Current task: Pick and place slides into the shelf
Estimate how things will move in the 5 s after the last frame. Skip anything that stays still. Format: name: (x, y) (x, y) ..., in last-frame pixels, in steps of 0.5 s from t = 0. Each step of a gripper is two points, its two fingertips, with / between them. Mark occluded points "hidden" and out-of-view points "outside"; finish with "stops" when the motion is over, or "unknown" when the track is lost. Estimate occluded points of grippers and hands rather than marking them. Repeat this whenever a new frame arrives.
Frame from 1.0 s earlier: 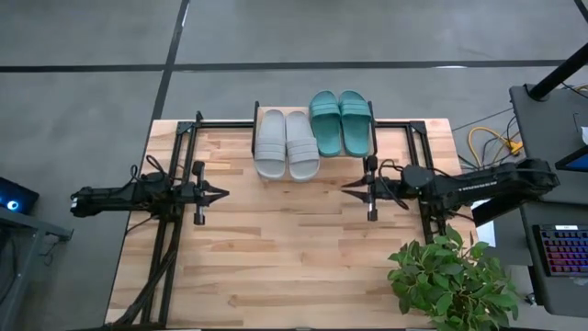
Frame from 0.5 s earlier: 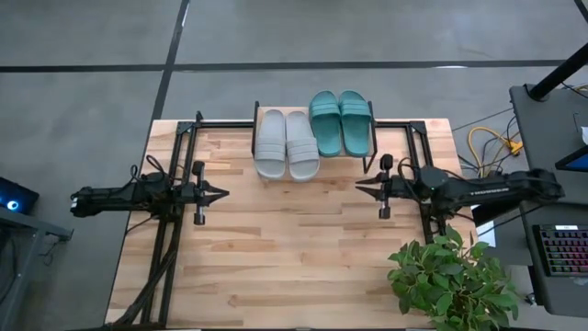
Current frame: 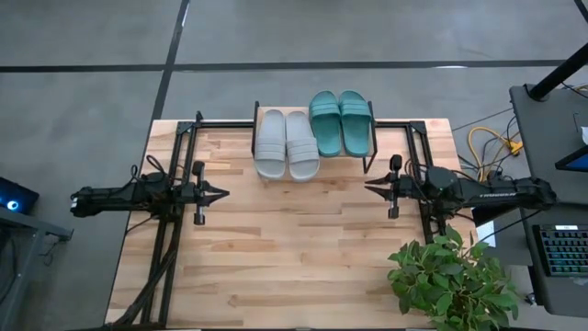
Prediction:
robot's right gripper: (363, 186)/(364, 184) (371, 190)/(371, 188) (372, 193)/(372, 191) stops

